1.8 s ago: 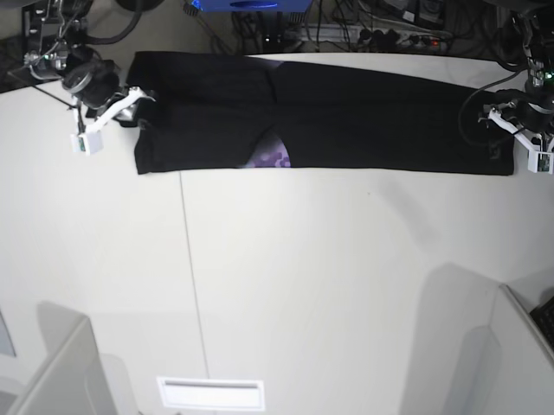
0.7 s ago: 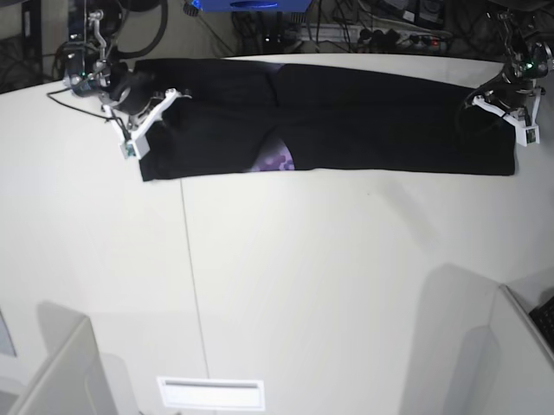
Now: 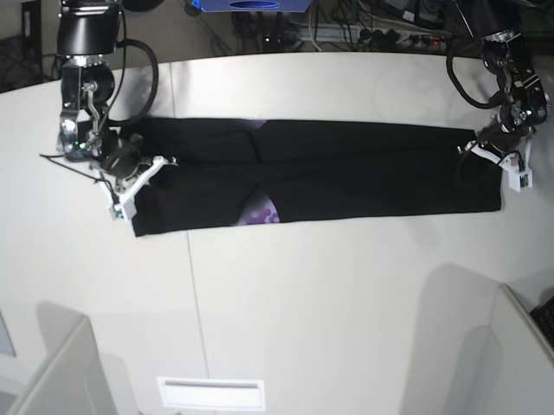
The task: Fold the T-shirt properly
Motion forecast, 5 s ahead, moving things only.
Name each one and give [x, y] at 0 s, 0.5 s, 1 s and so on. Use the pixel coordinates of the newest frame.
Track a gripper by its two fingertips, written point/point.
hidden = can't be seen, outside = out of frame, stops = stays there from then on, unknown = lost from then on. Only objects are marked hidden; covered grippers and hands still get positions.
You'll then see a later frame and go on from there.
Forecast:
black T-shirt with sun print: [309, 173] [309, 173] [309, 173] [309, 173] [319, 170] [323, 169] [309, 170] [286, 171] [285, 171] stops
robot's left gripper: [481, 168]/[480, 168] [540, 177]/[539, 177] [542, 159]/[505, 170] [510, 164]/[476, 177] [489, 165]/[487, 166] [499, 171]/[496, 172] [439, 174]/[436, 173] [357, 166]/[353, 164] [347, 169]/[343, 168] [343, 169]/[340, 168] [333, 172]/[329, 171]
robot's right gripper: [159, 187]/[158, 187] [164, 198]/[164, 198] [174, 181]/[173, 181] [176, 170]/[175, 170] [176, 162]/[176, 162] [187, 161]/[187, 161] stops

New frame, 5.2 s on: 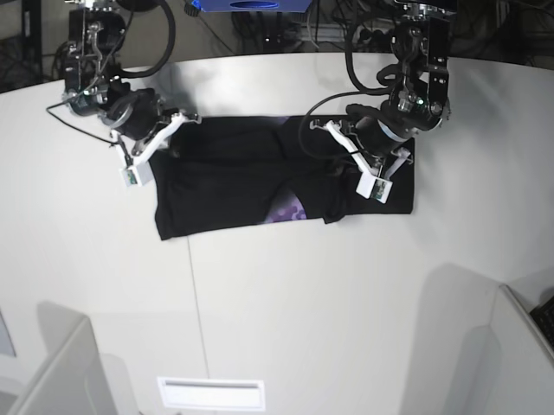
robot's left gripper: [328, 172]/[324, 171] [324, 171]/[321, 170] [324, 160]/[321, 159] [325, 162]/[322, 161] [332, 174]/[302, 164] [296, 179]/[265, 166] [481, 158]/[481, 159] [509, 104]/[509, 104] [484, 117]/[484, 117] [468, 121]/[468, 121] [462, 126]/[462, 126]
robot's right gripper: [188, 160]/[187, 160] [188, 160]/[187, 160] [188, 162]/[187, 162] [188, 162]/[187, 162] [188, 160]/[187, 160] [187, 160]/[187, 160] [190, 189]/[190, 189] [146, 201]/[122, 185] [172, 192]/[143, 181] [203, 185]/[173, 179] [191, 189]/[174, 183]

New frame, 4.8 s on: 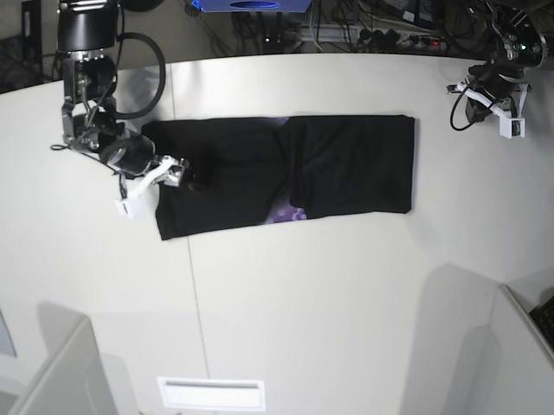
black T-shirt with sun print: [277, 171] [277, 171] [277, 171] [277, 172] [278, 173] [290, 173] [304, 172] [316, 172] [325, 172] [330, 172] [331, 171]
robot's left gripper: [469, 123]/[468, 123] [456, 126]/[456, 126] [434, 130]/[434, 130] [426, 155]/[426, 155] [396, 158]/[396, 158] [421, 154]/[421, 154] [403, 160]/[403, 160] [389, 161]/[389, 161] [389, 159]/[389, 159] [389, 158]/[389, 158] [391, 152]/[391, 152]
robot's right gripper: [201, 189]/[173, 181] [184, 183]/[182, 182] [181, 182]/[178, 181] [181, 191]/[178, 191] [202, 203]/[198, 203] [232, 202]/[229, 203] [273, 195]/[270, 196] [295, 200]/[291, 201] [321, 203]/[316, 204] [350, 189]/[346, 190] [351, 190]/[347, 191]

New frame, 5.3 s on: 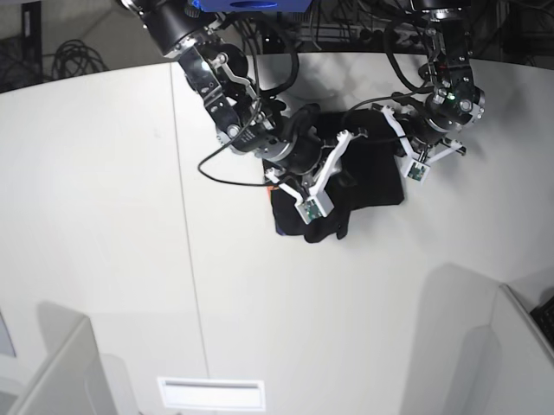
black T-shirt with sun print: [332, 170] [335, 170] [336, 169] [339, 169] [341, 168] [342, 169] [343, 167] [346, 165] stops
robot's left gripper: [391, 152]/[391, 151] [391, 151]/[391, 151] [411, 149]/[411, 149] [418, 135]/[418, 135] [473, 129]/[473, 129] [487, 125]/[487, 125] [486, 124]/[486, 124] [486, 125]/[486, 125] [487, 124]/[486, 124] [447, 146]/[447, 146] [446, 150]/[408, 147]
robot's right gripper: [353, 188]/[350, 189] [366, 183]/[362, 185] [366, 178]/[362, 180] [371, 182]/[367, 183] [385, 175]/[381, 177] [385, 176]/[381, 178] [382, 174]/[379, 176] [402, 171]/[371, 189] [348, 216]/[348, 216] [263, 205]/[263, 205] [225, 186]/[225, 186]

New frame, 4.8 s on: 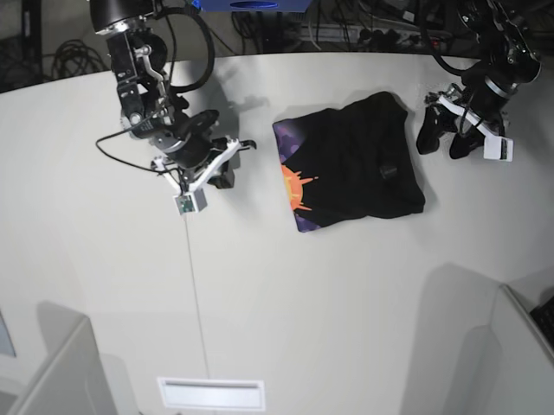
black T-shirt with sun print: [348, 164] [348, 164] [349, 164] [344, 164] [328, 164] [306, 163] [286, 161] [280, 161] [274, 161] [269, 162] [269, 162]
robot's left gripper: [448, 157]/[421, 152] [432, 162]/[397, 163] [394, 159]/[376, 161] [382, 178]/[377, 176] [349, 189]/[345, 182] [306, 194]/[306, 187] [278, 187]/[279, 180] [274, 185]/[275, 178] [272, 192]/[273, 184] [255, 231]/[262, 194] [270, 279]/[268, 262]
robot's right gripper: [231, 192]/[231, 192] [223, 183]/[223, 183] [199, 179]/[199, 179] [141, 157]/[141, 157] [108, 132]/[108, 132] [112, 121]/[112, 121] stops

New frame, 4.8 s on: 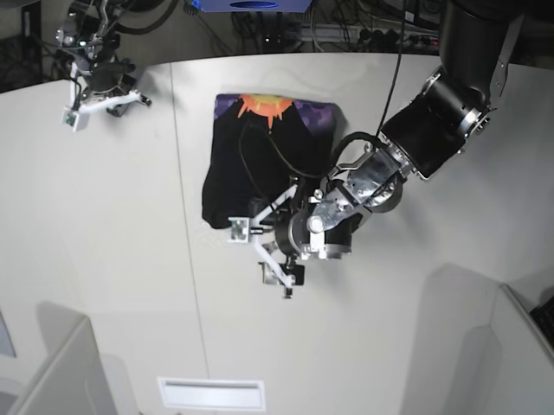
robot's left gripper: [264, 258]/[266, 220] [288, 274]/[288, 274] [362, 210]/[362, 210] [374, 192]/[374, 192] [371, 152]/[370, 151] [376, 97]/[376, 97] [371, 22]/[371, 21] outside outside outside outside
robot's right gripper: [116, 119]/[116, 119] [126, 137]/[125, 137] [112, 128]/[112, 128] [79, 154]/[79, 154] [88, 109]/[88, 109] [89, 87]/[88, 87] [107, 27]/[107, 27] outside outside outside [202, 10]/[201, 11]

